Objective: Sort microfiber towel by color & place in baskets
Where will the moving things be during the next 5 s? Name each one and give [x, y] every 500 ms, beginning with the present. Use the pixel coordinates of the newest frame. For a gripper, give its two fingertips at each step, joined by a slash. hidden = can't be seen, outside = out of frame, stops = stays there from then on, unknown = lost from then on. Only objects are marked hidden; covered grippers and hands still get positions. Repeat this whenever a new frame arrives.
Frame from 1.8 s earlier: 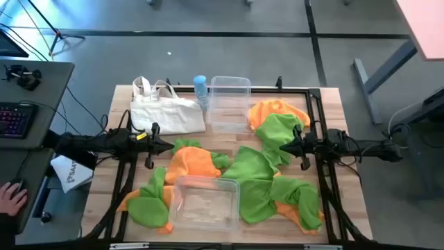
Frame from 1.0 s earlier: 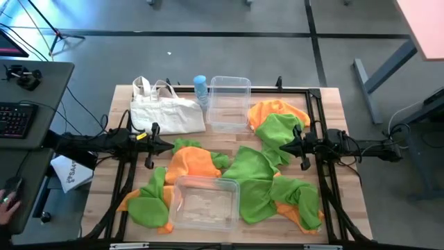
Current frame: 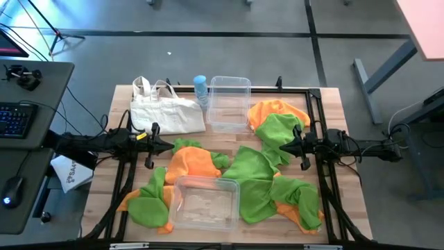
robot's right gripper: [279, 149]/[279, 148] [279, 149]/[279, 149] [279, 149]/[279, 149] [279, 149]/[279, 149] [281, 143]/[281, 143] [283, 121]/[283, 121] [290, 102]/[290, 102] [288, 99]/[288, 99] [283, 100]/[290, 99] [278, 109]/[286, 108] [284, 110]/[284, 110]

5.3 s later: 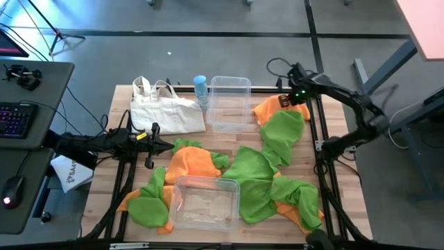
orange microfiber towel: [280, 110] [298, 104] [299, 102] [272, 91] [247, 85] [234, 101] [229, 110] stops
robot's right gripper: [291, 102]/[292, 102] [303, 100]/[303, 100] [308, 88]/[308, 88] [283, 71]/[283, 71] [246, 72]/[246, 72] [231, 90]/[231, 90] [228, 102]/[228, 102] [229, 108]/[229, 108] [228, 104]/[229, 101] [230, 96]/[234, 91] [252, 102]/[252, 101]

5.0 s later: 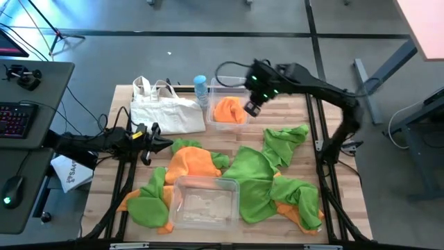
green microfiber towel: [149, 203] [149, 203] [149, 203] [149, 203] [149, 203] [149, 203] [150, 203] [151, 202] [154, 192] [159, 178] [169, 167]
robot's left gripper: [173, 144]/[173, 144] [174, 140]/[174, 140] [169, 144]/[169, 144] [154, 164]/[154, 164] [143, 187]/[144, 189] [149, 198]/[148, 204] [152, 198]/[151, 203] [143, 209]/[143, 209] [133, 195]/[133, 195] [149, 174]/[149, 174] [168, 160]/[168, 160]
robot's right gripper: [252, 102]/[252, 101] [277, 125]/[277, 125] [279, 140]/[279, 140] stops

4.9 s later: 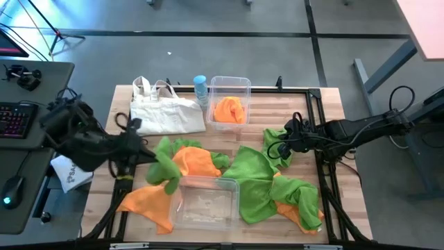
green microfiber towel: [164, 167] [191, 167] [199, 185] [200, 193] [216, 208] [217, 207] [216, 204] [215, 202] [213, 203] stops
robot's left gripper: [162, 159]/[162, 159] [180, 167]/[180, 167] [182, 166]/[182, 166] [198, 189]/[198, 189] [211, 196]/[211, 196] [207, 198]/[207, 198] [201, 193]/[201, 193] [207, 200]/[207, 200] [209, 203]/[209, 203] [211, 203]/[211, 203] [209, 207]/[213, 208]

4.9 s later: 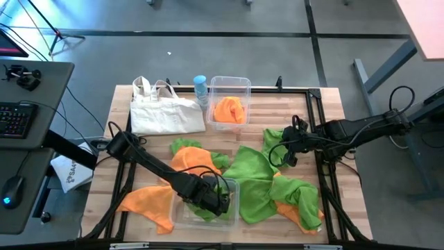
robot's left gripper: [210, 205]/[215, 206] [212, 199]/[217, 200] [208, 187]/[212, 189] [187, 150]/[189, 155] [174, 136]/[174, 141] stops
robot's right gripper: [280, 143]/[280, 143] [280, 144]/[280, 144] [280, 144]/[280, 144] [275, 139]/[275, 139] [274, 136]/[274, 136] [278, 146]/[278, 146] [290, 170]/[291, 169] [302, 188]/[308, 184] [300, 193]/[307, 189] [298, 198]/[303, 195] [302, 189]/[302, 189]

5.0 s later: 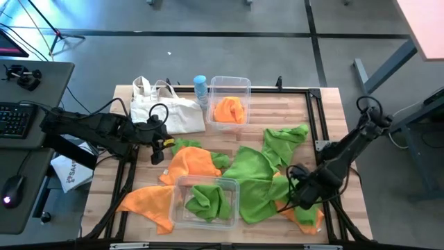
green microfiber towel: [296, 196] [284, 174] [257, 169] [221, 178] [213, 192] [210, 199] [210, 201] stops
robot's right gripper: [302, 189]/[302, 189] [292, 165]/[292, 165] [270, 158]/[270, 158] [227, 169]/[227, 169] [211, 182]/[211, 182] [201, 192]/[201, 192] [202, 187]/[202, 187] [203, 189]/[203, 189] [201, 201]/[201, 201] stops

